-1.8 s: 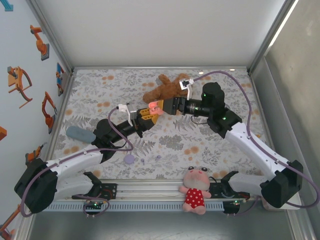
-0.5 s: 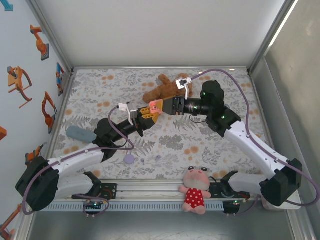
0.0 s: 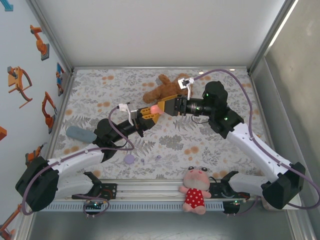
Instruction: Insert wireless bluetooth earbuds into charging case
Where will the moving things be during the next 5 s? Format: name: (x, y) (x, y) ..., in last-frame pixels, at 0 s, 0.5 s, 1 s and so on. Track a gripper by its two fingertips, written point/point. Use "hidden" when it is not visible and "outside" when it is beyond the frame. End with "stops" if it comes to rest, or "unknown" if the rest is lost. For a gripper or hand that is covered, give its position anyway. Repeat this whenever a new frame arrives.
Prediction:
pink charging case: (157, 109) (157, 109) (156, 111) (154, 113) (154, 113) (154, 115) (156, 115) (163, 116) (170, 121) (172, 125) (171, 128)
robot's left gripper: (158, 112)/(159, 115) (157, 112)/(158, 115) (154, 115)/(155, 118) (154, 116)/(155, 119) (154, 116)/(155, 119) (155, 117)/(155, 121) (153, 114)/(155, 122) (135, 115)/(141, 126) (124, 119)/(133, 130) (123, 118)/(133, 129) (125, 117)/(135, 128)
robot's right gripper: (158, 104)/(161, 102) (164, 108)/(169, 101) (165, 120)/(166, 106) (161, 120)/(160, 107) (157, 120)/(156, 111) (157, 117)/(157, 114) (158, 117)/(158, 114) (163, 117)/(165, 114) (170, 122)/(172, 121) (172, 126)/(174, 126) (171, 129)/(174, 128)

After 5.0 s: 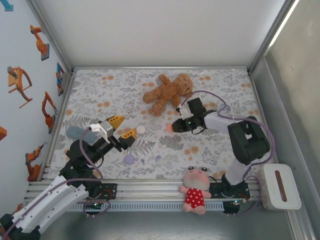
robot's left gripper: (125, 117)/(135, 128) (127, 118)/(137, 129) (126, 118)/(137, 128) (117, 115)/(134, 121) (96, 116)/(115, 116) (82, 119)/(100, 115) (82, 120)/(100, 116) (81, 121)/(99, 116) (81, 121)/(98, 116) (80, 122)/(98, 117) (85, 122)/(103, 118)
robot's right gripper: (171, 129)/(174, 128) (171, 129)/(175, 129) (173, 126)/(178, 125) (173, 121)/(185, 118) (159, 134)/(171, 125) (137, 154)/(149, 140) (126, 164)/(138, 151) (124, 165)/(134, 154) (125, 165)/(132, 157) (126, 164)/(132, 157) (131, 153)/(136, 146)

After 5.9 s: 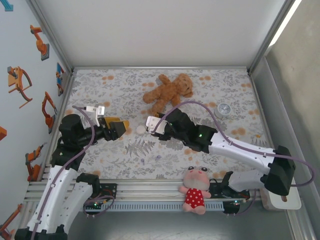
round purple charging case: hidden hidden hidden hidden hidden hidden (154, 117) (152, 114) (150, 113) stops
robot's left gripper: (120, 119)/(128, 122) (135, 122)/(141, 124) (143, 120)/(148, 122) (149, 121)/(153, 123) (153, 122)/(155, 123) (154, 122)/(156, 123) (153, 119)/(154, 120) (151, 117)/(152, 119) stops
robot's right gripper: (150, 127)/(153, 118) (151, 126)/(153, 117) (151, 126)/(154, 117) (151, 125)/(154, 116) (151, 125)/(155, 116) (152, 126)/(156, 115) (157, 130)/(168, 109) (165, 125)/(174, 109) (156, 117)/(161, 103) (154, 114)/(159, 102) (153, 109)/(159, 97)

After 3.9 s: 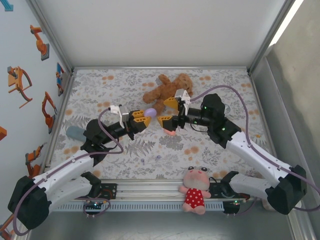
round purple charging case: (150, 113) (150, 113) (149, 113) (146, 114) (143, 115) (139, 117) (134, 119) (131, 121) stops
robot's left gripper: (150, 115)/(151, 118) (150, 116)/(151, 119) (150, 116)/(151, 119) (149, 117)/(151, 120) (144, 117)/(146, 120) (136, 120)/(138, 123) (132, 122)/(133, 125) stops
robot's right gripper: (158, 118)/(163, 104) (154, 114)/(159, 102) (154, 110)/(159, 99) (154, 107)/(159, 95) (161, 107)/(168, 97) (161, 116)/(167, 112) (147, 140)/(153, 139) (140, 155)/(145, 154) (141, 160)/(145, 159) stops

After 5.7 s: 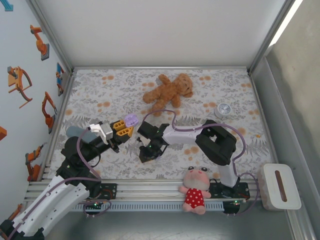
round purple charging case: (131, 121) (131, 121) (132, 120) (134, 118) (138, 118) (141, 117) stops
purple earbud: hidden hidden hidden hidden hidden (146, 113) (143, 115) (142, 116) (141, 118) stops
robot's left gripper: (130, 123)/(132, 126) (130, 124)/(132, 127) (130, 123)/(132, 127) (133, 121)/(135, 124) (138, 119)/(140, 122) (141, 120)/(143, 123) stops
robot's right gripper: (142, 162)/(144, 161) (142, 161)/(143, 161) (146, 140)/(147, 140) (158, 117)/(159, 116) (157, 109)/(158, 108) (147, 116)/(147, 115) (143, 118)/(144, 117) (142, 119)/(143, 118) (141, 120)/(141, 118) (140, 122)/(142, 119) (139, 124)/(143, 116)

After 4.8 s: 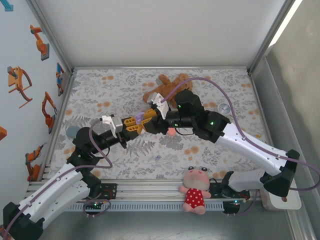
round purple charging case: (142, 119) (140, 119) (136, 121) (133, 123) (132, 123) stops
purple earbud: (140, 119) (139, 119) (135, 122) (132, 124) (130, 124) stops
robot's left gripper: (141, 122)/(142, 125) (140, 122)/(141, 125) (136, 124)/(138, 127) (132, 126)/(134, 129) stops
robot's right gripper: (140, 123)/(143, 117) (141, 121)/(147, 111) (155, 114)/(170, 104) (153, 136)/(169, 129) (152, 153)/(167, 145) (153, 158)/(167, 149) (157, 159)/(171, 149) (155, 157)/(168, 147) (154, 157)/(160, 153) (155, 158)/(160, 155) (156, 158)/(159, 156)

